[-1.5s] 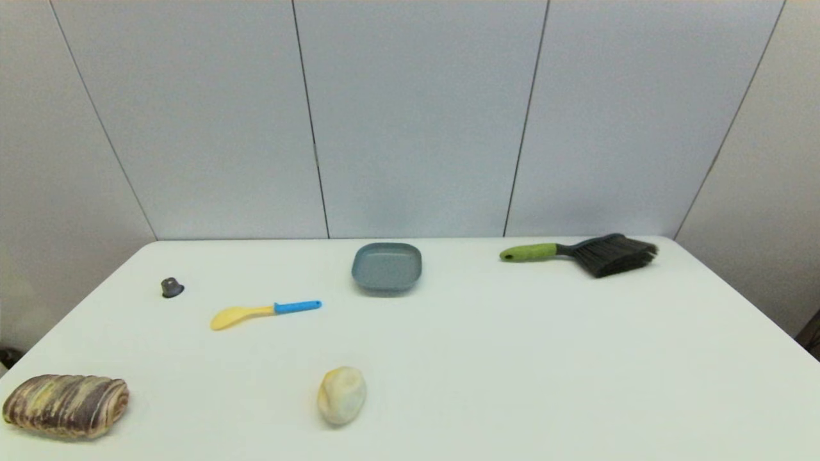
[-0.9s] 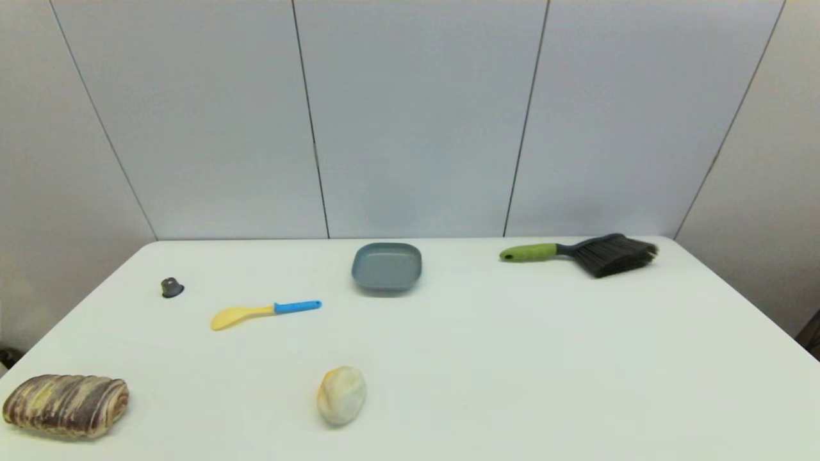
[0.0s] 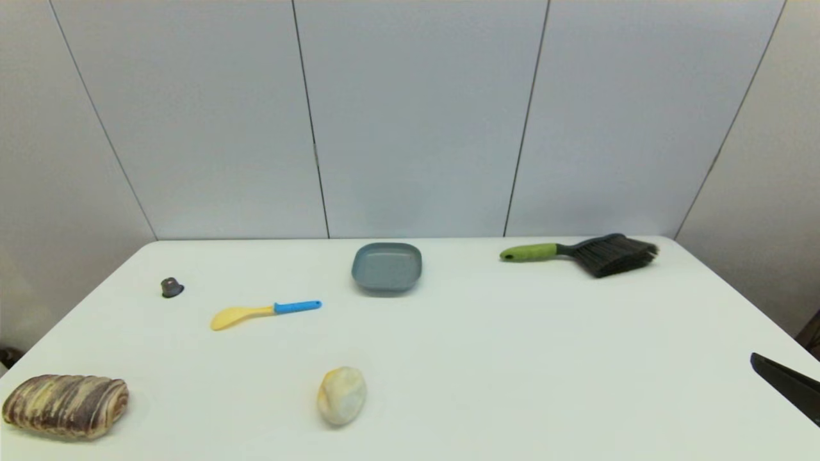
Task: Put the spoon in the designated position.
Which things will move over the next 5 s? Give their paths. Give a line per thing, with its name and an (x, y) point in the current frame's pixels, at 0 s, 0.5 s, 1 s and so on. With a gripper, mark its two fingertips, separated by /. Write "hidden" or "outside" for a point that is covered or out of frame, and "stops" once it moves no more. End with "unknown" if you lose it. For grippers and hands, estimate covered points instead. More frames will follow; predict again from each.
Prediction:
robot's left gripper: outside outside outside outside outside outside outside outside outside outside outside/(92, 415)
robot's right gripper: (769, 361)/outside (804, 425)/outside outside outside outside outside outside outside stops

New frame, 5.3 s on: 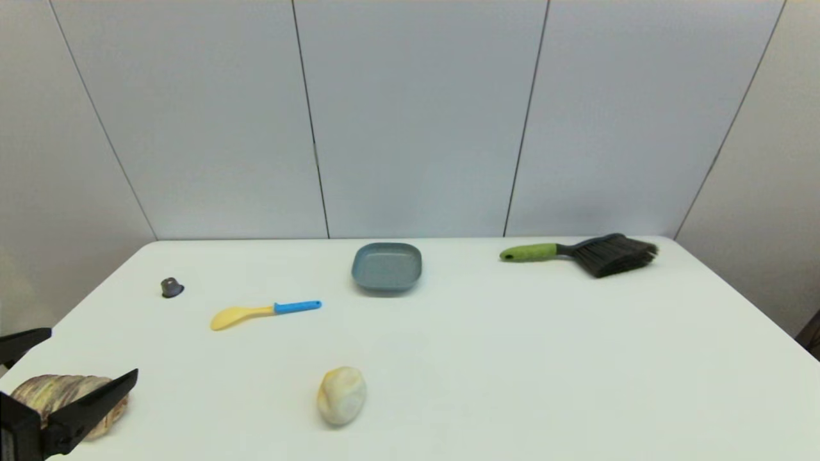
robot's left gripper: (58, 334)/(142, 375) (122, 321)/(189, 357) (194, 264)/(241, 300) (211, 287)/(229, 335) (247, 281)/(258, 327) (272, 298)/(280, 343) (278, 297)/(286, 338) (275, 291)/(288, 328) (273, 302)/(284, 337) (270, 305)/(281, 341) (268, 319)/(274, 338)

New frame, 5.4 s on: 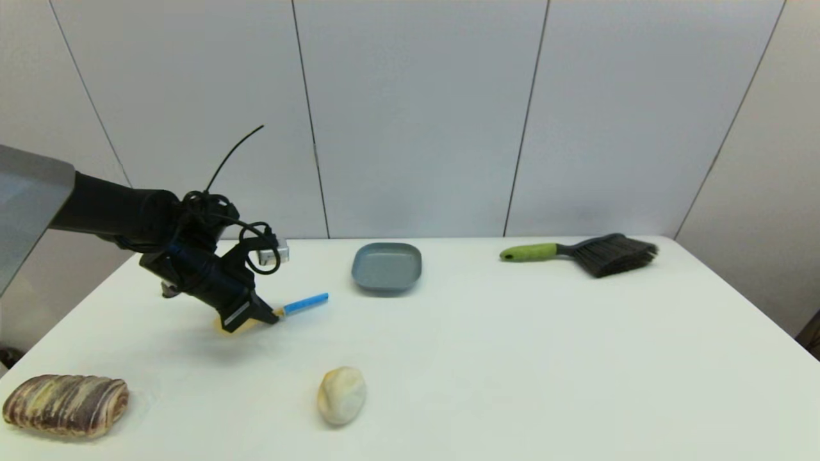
yellow spoon with blue handle: (268, 316) (266, 310) (259, 291) (288, 281) (330, 296) (376, 318) (409, 360) hidden hidden hidden hidden
robot's left gripper: (277, 323)/(278, 324) (276, 315)/(277, 316) (273, 295)/(274, 296) (305, 279)/(306, 281) (349, 309)/(351, 310) (399, 303)/(402, 303) (421, 348)/(424, 348) (426, 379)/(429, 379) (438, 399)/(441, 399) (432, 400)/(458, 405) (433, 369)/(492, 379)

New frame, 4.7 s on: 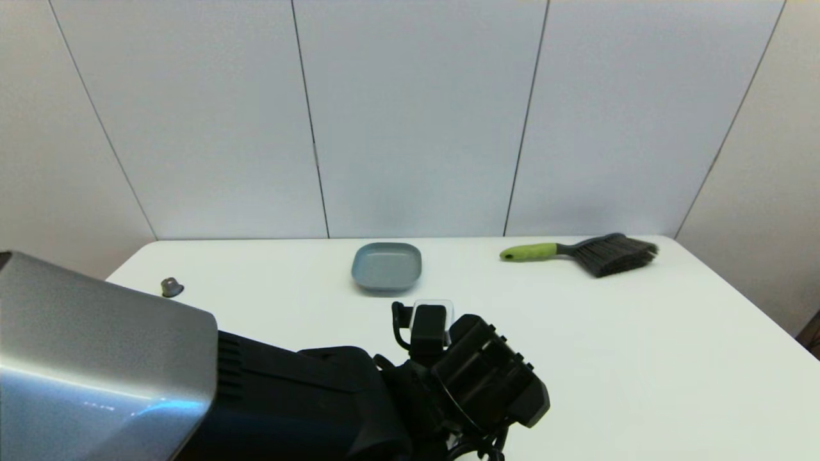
robot's left gripper: (432, 391)/(476, 398) (408, 337)/(472, 353) (305, 264)/(367, 286) (218, 245)/(281, 273) (124, 316)/(198, 349) (49, 383)/(135, 407) outside outside outside stops

